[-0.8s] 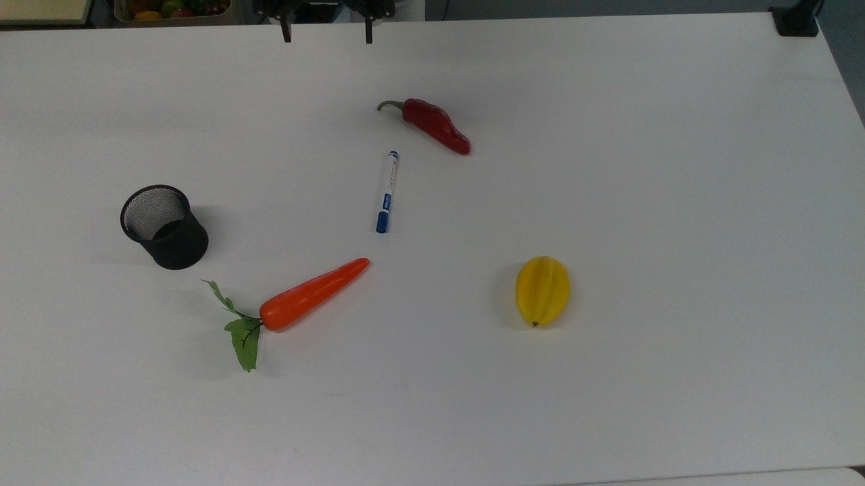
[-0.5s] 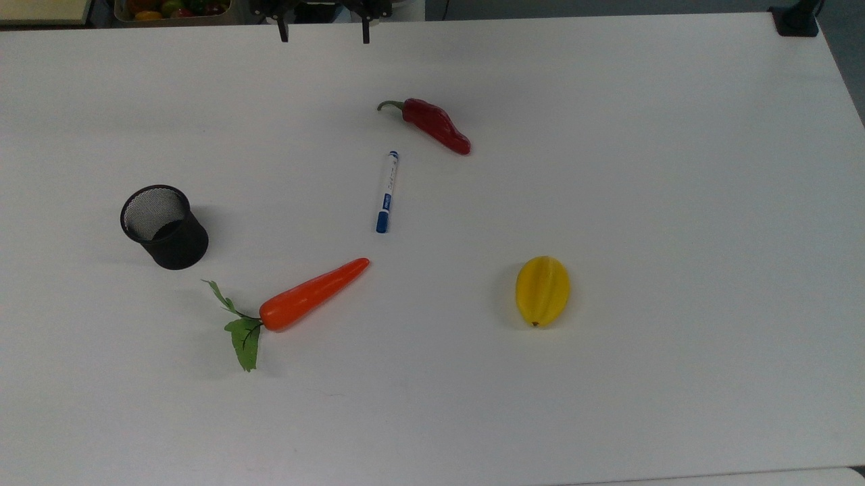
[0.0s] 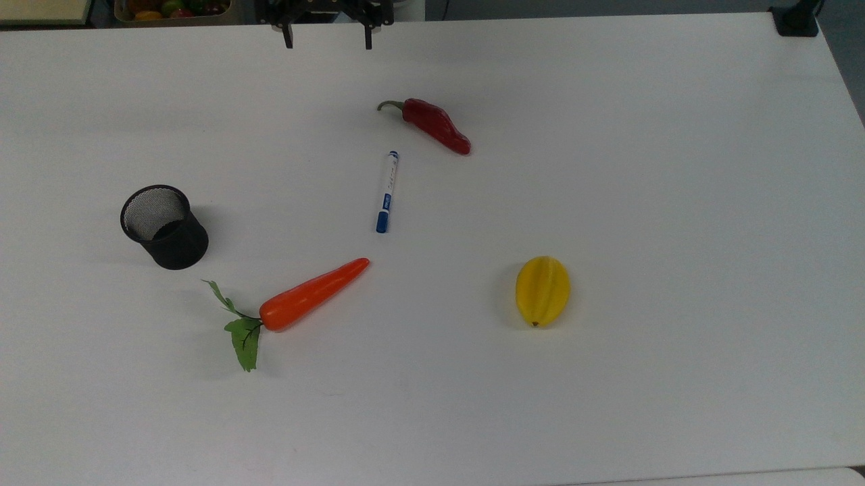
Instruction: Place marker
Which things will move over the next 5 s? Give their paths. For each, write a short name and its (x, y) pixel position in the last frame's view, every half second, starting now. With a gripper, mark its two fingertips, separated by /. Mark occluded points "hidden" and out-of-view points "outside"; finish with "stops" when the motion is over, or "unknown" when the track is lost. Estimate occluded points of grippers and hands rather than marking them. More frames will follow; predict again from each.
blue and white marker: (388, 192) (388, 192) (388, 192) (388, 192) (388, 192) (388, 192) (385, 184) (380, 164) (363, 118) (286, 100) (203, 99)
gripper: (293, 45)/(364, 45) (303, 94)/(370, 96) (332, 150)/(395, 151) (352, 186)/(409, 190) (365, 206)/(405, 209) (375, 212)/(392, 214) (379, 213)/(389, 214) (373, 185)/(383, 187) (361, 137)/(372, 139) (302, 121)/(314, 123) (185, 113)/(197, 117)

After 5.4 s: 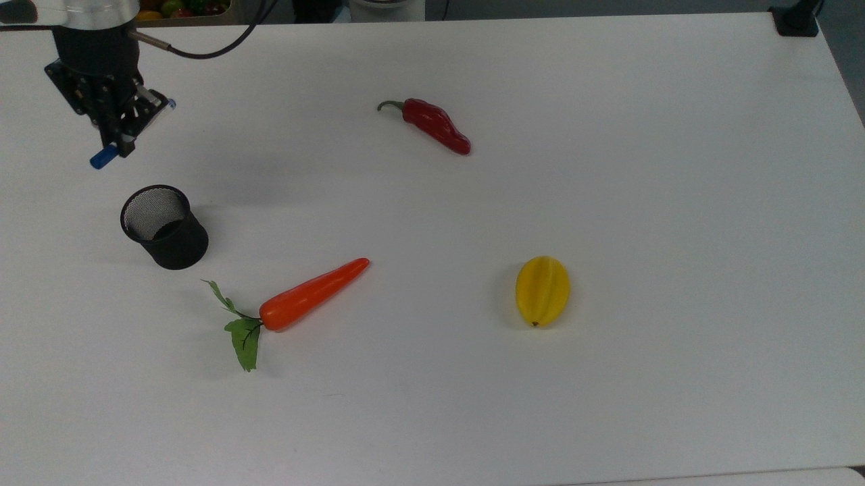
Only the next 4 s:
blue and white marker: (132, 134) (98, 185) (121, 224) (144, 235) (156, 227) stops
gripper: (115, 149)/(127, 154) (77, 198)/(88, 203) (104, 240)/(115, 244) (124, 247)/(135, 252) (109, 238)/(153, 254) (127, 230)/(191, 251) (221, 181)/(291, 194) (293, 106)/(364, 113) (320, 56)/(391, 60)

